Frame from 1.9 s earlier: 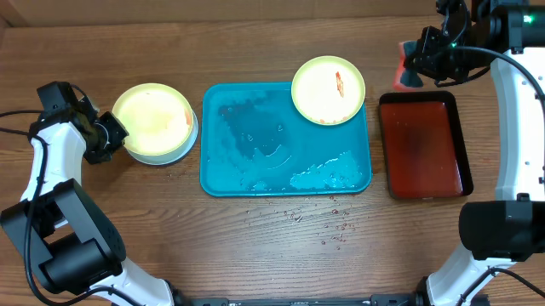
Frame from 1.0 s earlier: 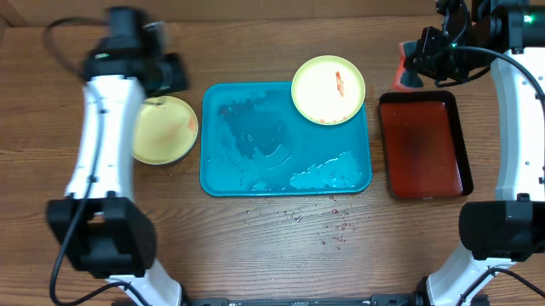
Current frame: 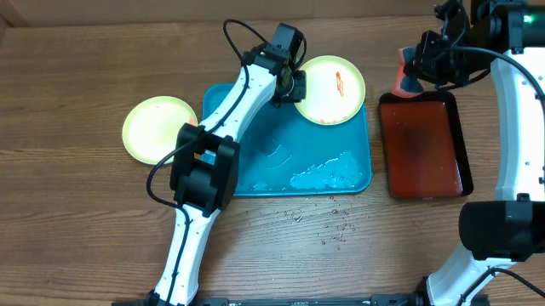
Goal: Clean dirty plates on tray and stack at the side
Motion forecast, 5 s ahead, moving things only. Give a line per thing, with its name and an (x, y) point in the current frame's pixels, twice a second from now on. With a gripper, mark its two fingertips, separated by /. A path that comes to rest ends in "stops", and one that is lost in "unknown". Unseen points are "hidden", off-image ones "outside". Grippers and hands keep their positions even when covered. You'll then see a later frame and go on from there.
yellow plate: (328, 90) (324, 104) (291, 124) (286, 125) (286, 125) (288, 129) stops
red and grey sponge: (407, 72) (405, 74) (328, 93) (310, 122) (290, 132) (293, 140) (298, 129) (305, 111) (323, 96) (350, 85) (380, 85)
robot's left gripper: (290, 94)/(298, 94) (286, 106)/(286, 106) (257, 126)/(257, 126) (252, 125)/(253, 125) (252, 125)/(252, 125) (254, 125)/(254, 125) (255, 124)/(255, 124) stops
robot's right gripper: (406, 74)/(407, 74) (403, 76)/(403, 76) (325, 95)/(325, 95) (310, 118)/(311, 118) (294, 123)/(294, 123) (283, 153)/(283, 153) (306, 122)/(306, 122) (268, 143)/(269, 143) (305, 121)/(305, 121) (358, 84)/(359, 84) (381, 84)/(381, 84)

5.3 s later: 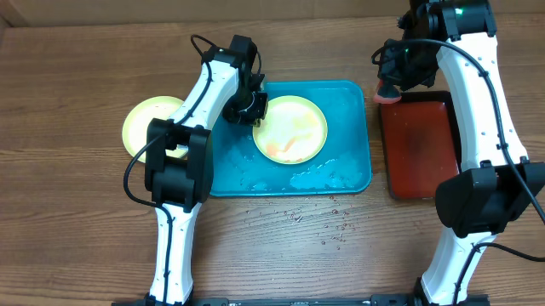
yellow plate: (290, 129) (258, 97) (235, 81) (238, 85) (237, 105) (214, 117) (190, 123) (165, 128) (160, 129) stops
red and grey sponge: (387, 90) (389, 93) (394, 94) (399, 94) (399, 94) (400, 94) (401, 94) (402, 95) (415, 122) (424, 145) (422, 147)
robot's left gripper: (257, 125)/(258, 125) (235, 106)/(236, 106) (201, 74)/(201, 74) (229, 87)/(229, 87) (224, 92)/(225, 92) (158, 112)/(158, 112) (122, 146)/(122, 145) (118, 149)/(133, 137) (142, 101)/(164, 93) (167, 86)/(205, 79) (167, 86)/(205, 79)
robot's right gripper: (387, 84)/(387, 84) (389, 87)/(389, 87) (393, 86)/(393, 86) (400, 86)/(400, 86) (400, 86)/(400, 86) (400, 86)/(400, 86) (400, 84)/(400, 84) (400, 85)/(400, 85) (441, 107)/(442, 107) (420, 139)/(430, 143) (415, 89)/(455, 105)

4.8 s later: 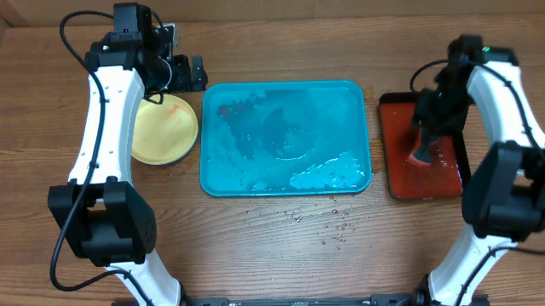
robot's left gripper: (167, 86)/(205, 79) (167, 86)/(205, 80) (166, 86)/(205, 80) (166, 86)/(205, 79) (166, 86)/(205, 79) (166, 86)/(205, 79) (166, 86)/(205, 79) (166, 86)/(205, 79) (163, 86)/(203, 80) (121, 46)/(175, 48) (141, 142)/(192, 148)
robot's right gripper: (411, 127)/(428, 134) (443, 95)/(496, 112) (459, 117)/(518, 132) (464, 113)/(529, 114) (420, 155)/(472, 153) (410, 165)/(457, 162) (401, 172)/(446, 169) stops

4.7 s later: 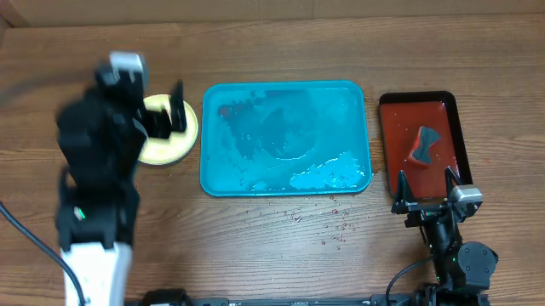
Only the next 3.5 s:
robot's left gripper: (127, 86)/(181, 92) (145, 157)/(195, 162) (155, 176)/(202, 182) stops

